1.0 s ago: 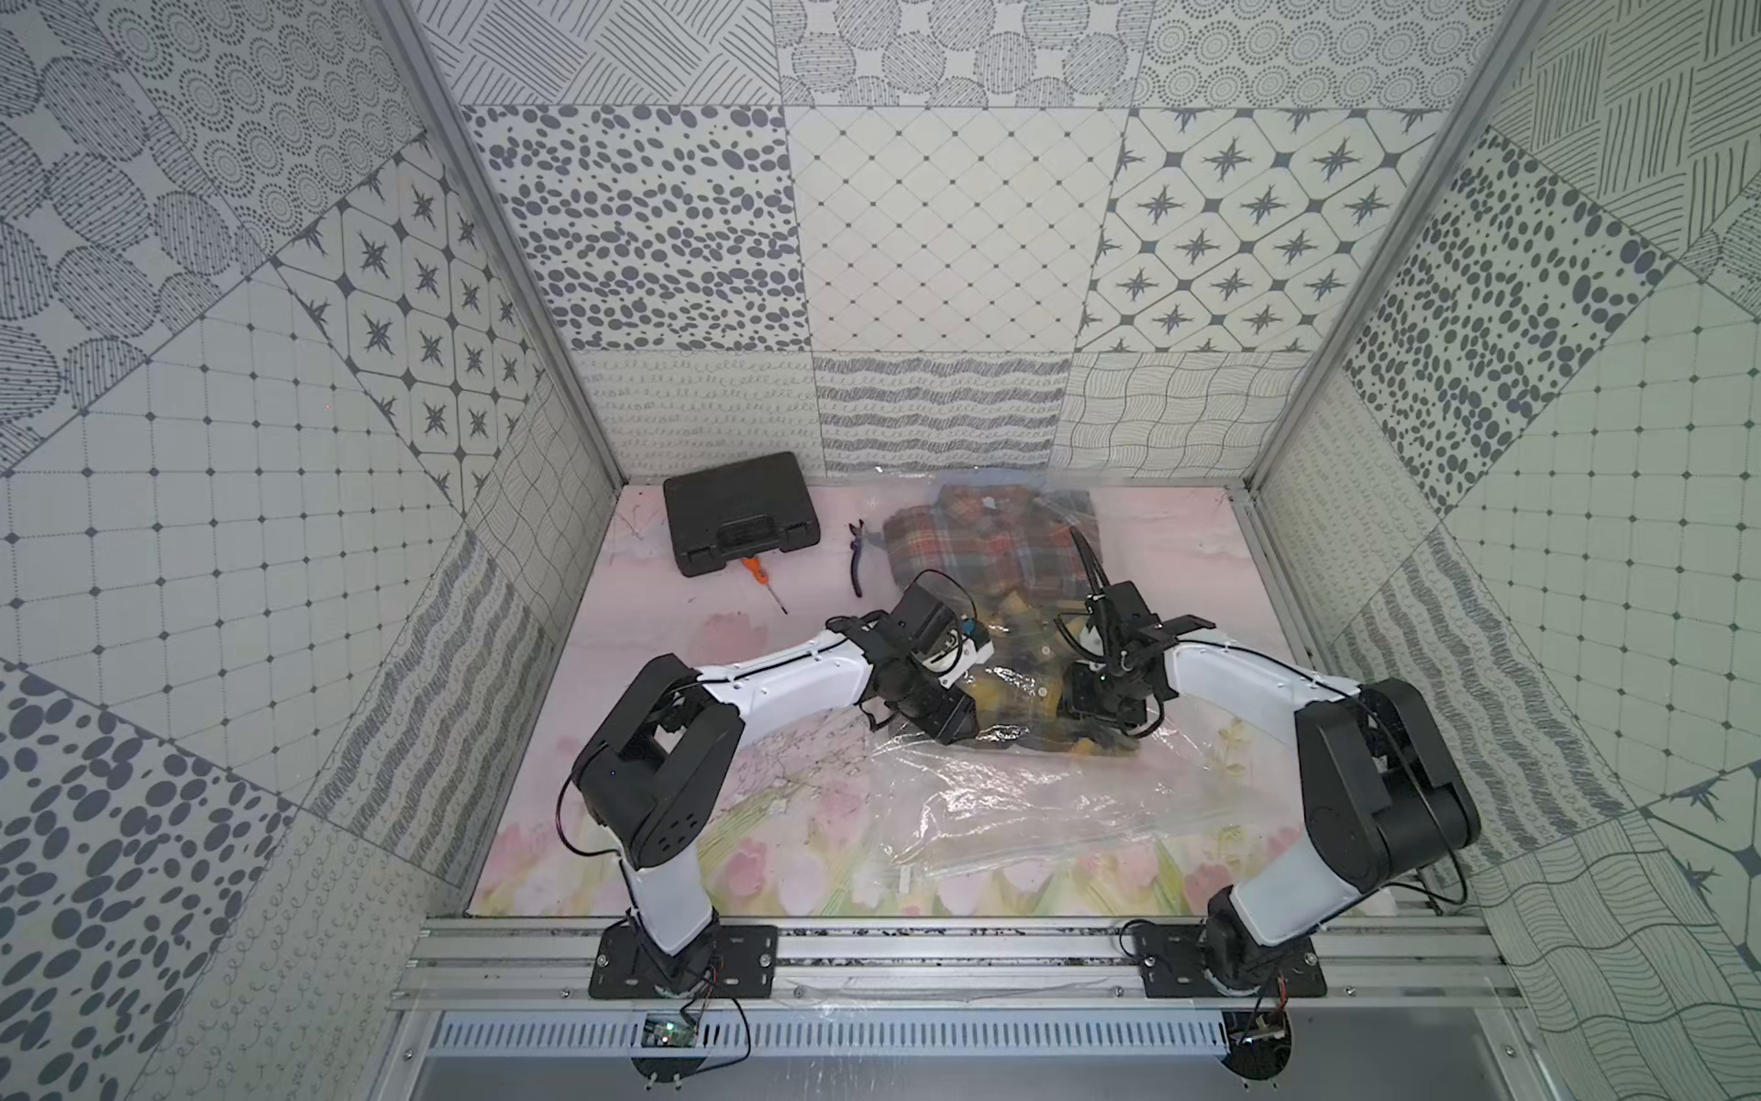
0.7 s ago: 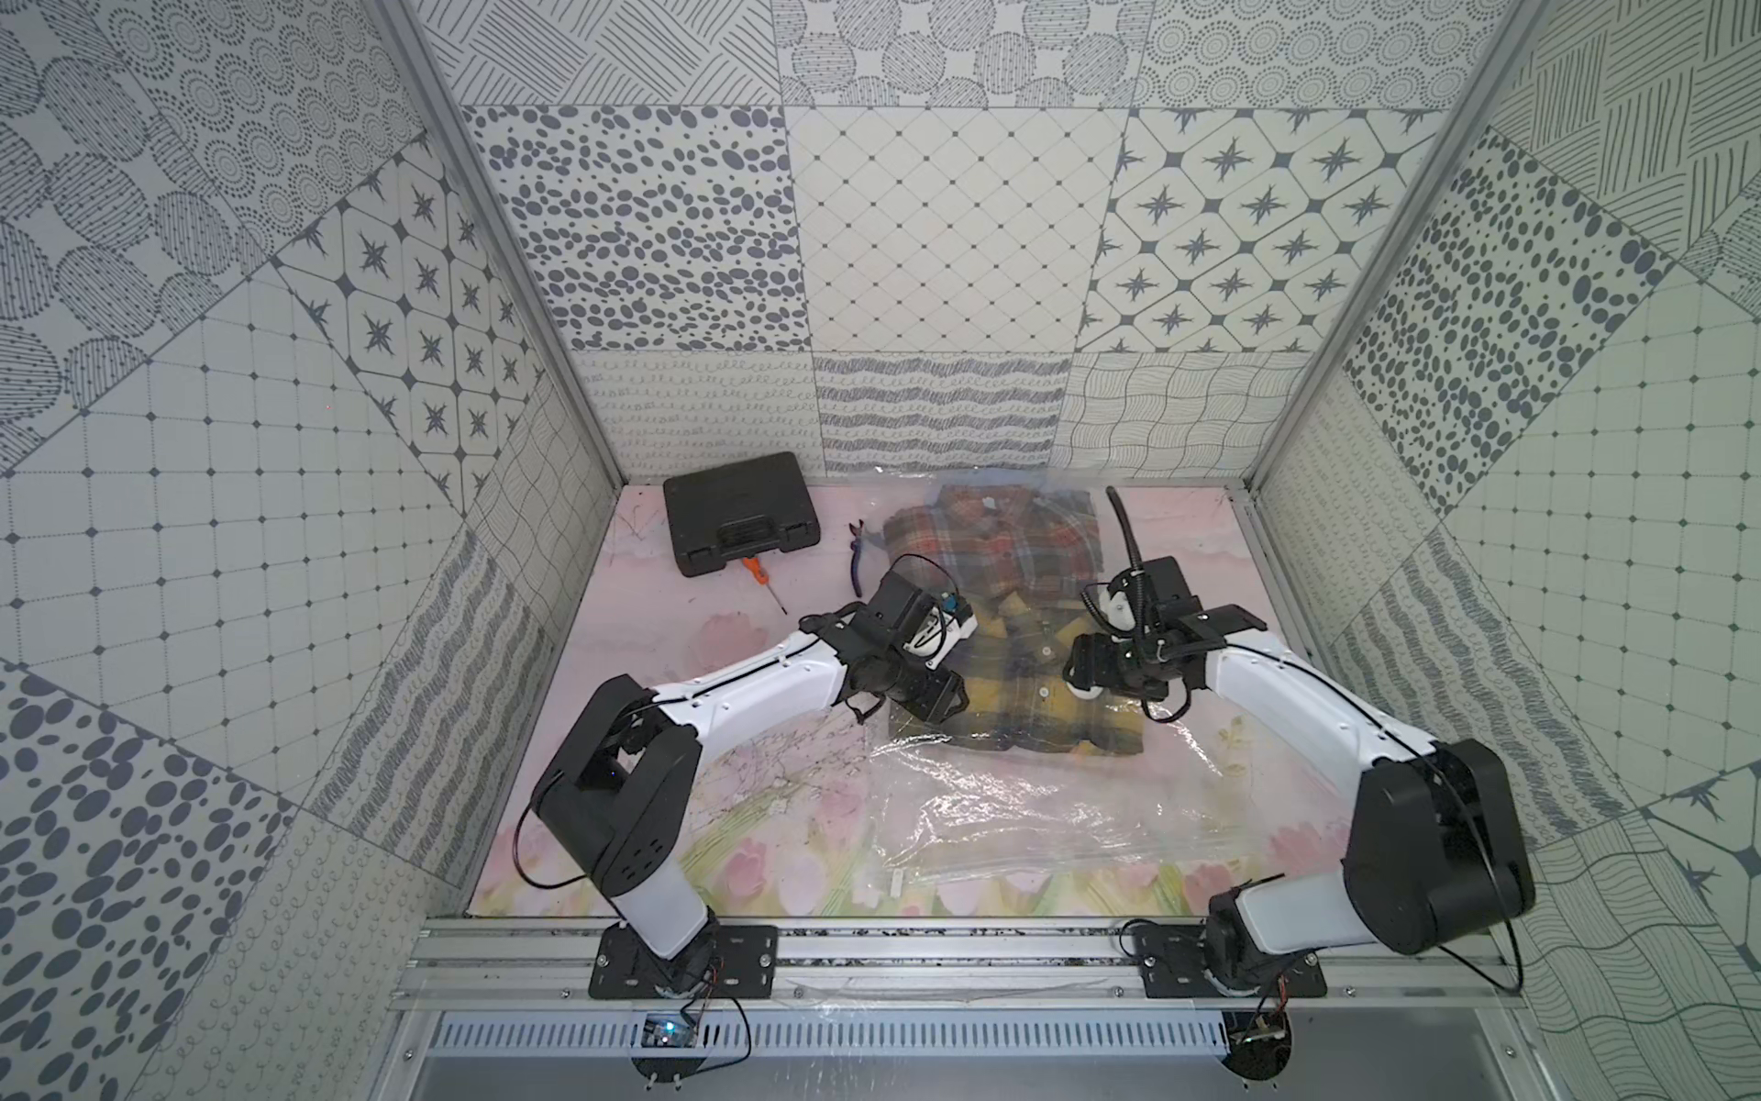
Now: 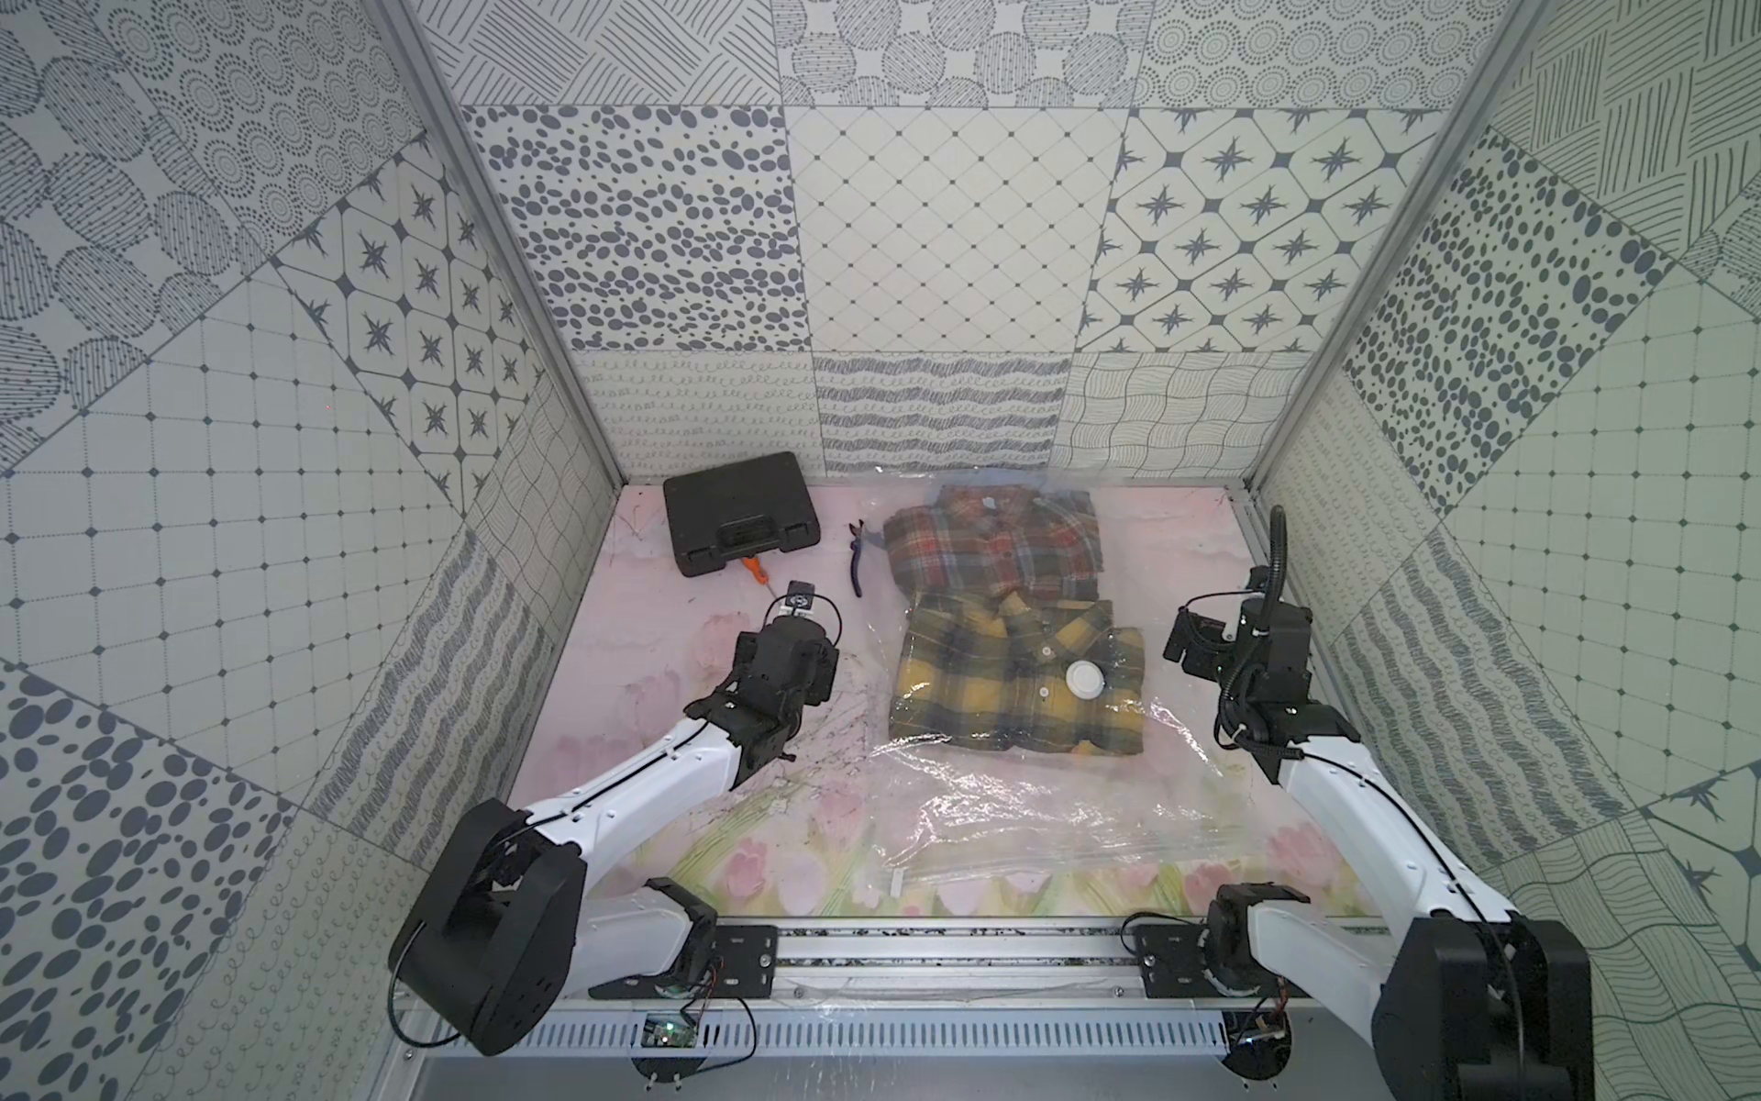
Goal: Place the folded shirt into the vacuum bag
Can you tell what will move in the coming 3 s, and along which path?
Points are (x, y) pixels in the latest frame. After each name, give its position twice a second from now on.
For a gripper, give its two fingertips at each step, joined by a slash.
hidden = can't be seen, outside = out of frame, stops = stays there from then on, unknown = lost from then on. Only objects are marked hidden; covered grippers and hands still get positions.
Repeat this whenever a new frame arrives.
robot's left gripper: (761, 637)/(816, 647) (687, 660)/(744, 657) (682, 654)/(747, 651) (685, 645)/(748, 641) stops
robot's right gripper: (1180, 618)/(1248, 637) (1177, 637)/(1241, 656) (1121, 632)/(1179, 634) stops

